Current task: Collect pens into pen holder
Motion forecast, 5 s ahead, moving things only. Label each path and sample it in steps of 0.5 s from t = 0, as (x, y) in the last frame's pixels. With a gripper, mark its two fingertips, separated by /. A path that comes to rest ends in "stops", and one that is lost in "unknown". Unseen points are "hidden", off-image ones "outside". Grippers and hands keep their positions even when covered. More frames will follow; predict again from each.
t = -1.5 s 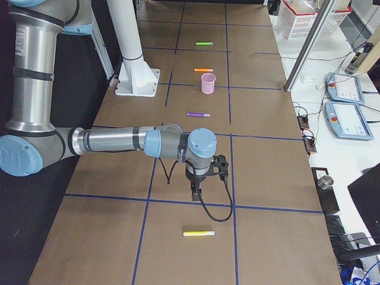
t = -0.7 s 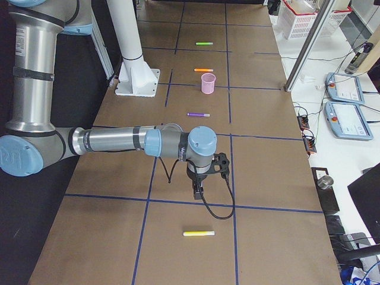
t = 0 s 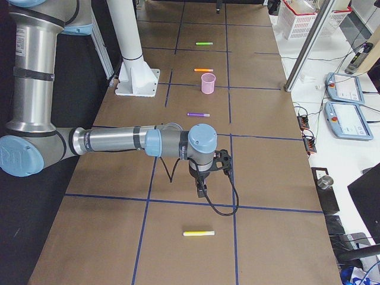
green highlighter pen: (204, 43) (204, 43) (204, 43) (204, 43) (204, 43) (204, 43) (204, 43) (209, 43) (217, 42) (221, 45) (218, 56)
robot's left gripper: (222, 6)/(219, 11) (215, 27)/(216, 34) (212, 37)/(213, 43) (210, 40)/(211, 46) (210, 42)/(210, 46) (210, 43)/(210, 46) (209, 44)/(210, 45) (211, 43)/(211, 44) (221, 39)/(221, 40) (228, 43)/(227, 44) (227, 57)/(227, 58)

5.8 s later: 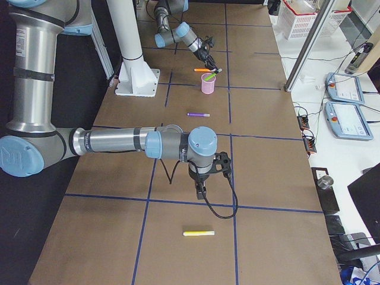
green highlighter pen: (213, 75) (210, 78) (208, 80) stops
yellow highlighter pen: (199, 233) (199, 233) (199, 233) (199, 233) (199, 233) (199, 233) (199, 233) (199, 233) (201, 230) (209, 220) (220, 191)
robot's left gripper: (218, 73)/(218, 74) (216, 72)/(216, 75) (216, 62)/(214, 68) (213, 46)/(211, 53) (216, 38)/(211, 45) (216, 37)/(211, 44) stops
robot's right gripper: (196, 174)/(200, 195) (197, 174)/(200, 195) (197, 174)/(200, 195) (197, 185)/(200, 206) (201, 214)/(203, 235) (203, 222)/(205, 241) (203, 223)/(206, 239) (204, 228)/(206, 237) (204, 229)/(205, 237) (208, 226)/(208, 230) (227, 189)/(229, 193)

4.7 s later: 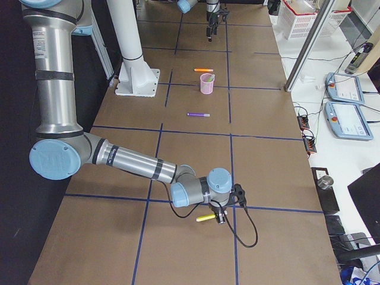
yellow highlighter pen: (211, 216) (224, 178) (234, 143) (239, 113) (233, 89) (223, 75) (216, 73) (210, 73) (209, 77) (208, 81) (207, 82)
robot's left gripper: (215, 36)/(211, 42) (215, 36)/(211, 42) (215, 36)/(211, 43) (215, 36)/(211, 43) (216, 36)/(212, 43) (218, 37)/(214, 44) (218, 37)/(214, 44) (218, 37)/(214, 44) (218, 37)/(214, 44) (218, 37)/(214, 44) (214, 43)/(212, 51)
robot's right gripper: (214, 218)/(214, 221) (232, 175)/(234, 178) (241, 136)/(243, 139) (245, 104)/(246, 107) (238, 84)/(238, 86) (226, 70)/(227, 72) (219, 67)/(219, 69) (213, 70)/(213, 72) (212, 70)/(213, 74) (211, 66)/(212, 77) (218, 71)/(219, 82)

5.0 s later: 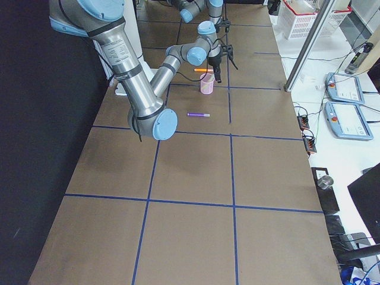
robot's left gripper: (214, 43)/(212, 51) (212, 57)/(211, 64) (209, 64)/(209, 71) (209, 67)/(208, 72) (209, 68)/(208, 72) (208, 69)/(208, 72) (208, 70)/(207, 72) (210, 68)/(210, 69) (222, 60)/(222, 61) (224, 63)/(224, 63) (221, 66)/(221, 66)
robot's right gripper: (218, 71)/(219, 82) (226, 82)/(229, 94) (226, 94)/(230, 106) (226, 95)/(230, 107) stops

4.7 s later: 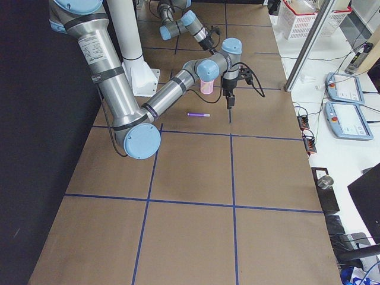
purple highlighter pen: (198, 115) (198, 115) (198, 115) (198, 115) (198, 115) (198, 115) (198, 115) (198, 115) (198, 115) (200, 111) (202, 108)
robot's left gripper: (223, 64)/(223, 65) (219, 67)/(219, 68) (215, 70)/(215, 71) (214, 71)/(214, 72) (212, 65)/(212, 70) (216, 56)/(215, 63) (217, 47)/(214, 54) stops
robot's right gripper: (225, 96)/(229, 108) (225, 97)/(229, 109) (225, 97)/(229, 110) (225, 97)/(229, 109) (224, 97)/(228, 109) (221, 96)/(222, 108) (213, 102)/(214, 113) (204, 107)/(205, 117) (200, 111)/(201, 120) (200, 113)/(200, 119) (201, 114)/(201, 116)

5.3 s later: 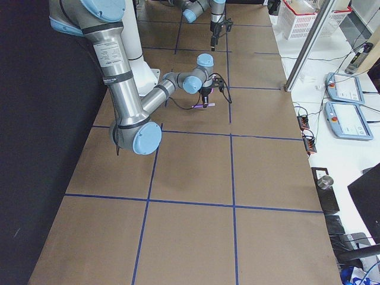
purple highlighter pen: (204, 106) (210, 86) (213, 73) (214, 69) (214, 71) (212, 75) (209, 78) (207, 82) stops
robot's left gripper: (216, 46)/(213, 52) (216, 47)/(213, 53) (216, 47)/(213, 53) (216, 47)/(213, 53) (216, 47)/(213, 53) (216, 47)/(213, 53) (216, 47)/(213, 53) (218, 44)/(215, 50) (226, 32)/(223, 39) (229, 11)/(225, 17) outside/(218, 0)
robot's right gripper: (206, 101)/(207, 104) (218, 79)/(218, 81) (217, 69)/(217, 71) (216, 69)/(215, 71) (216, 71)/(216, 73) (215, 67)/(213, 74) (216, 65)/(213, 76) (222, 74)/(221, 85) (227, 102)/(232, 115) (220, 140)/(228, 156) (199, 171)/(203, 192)

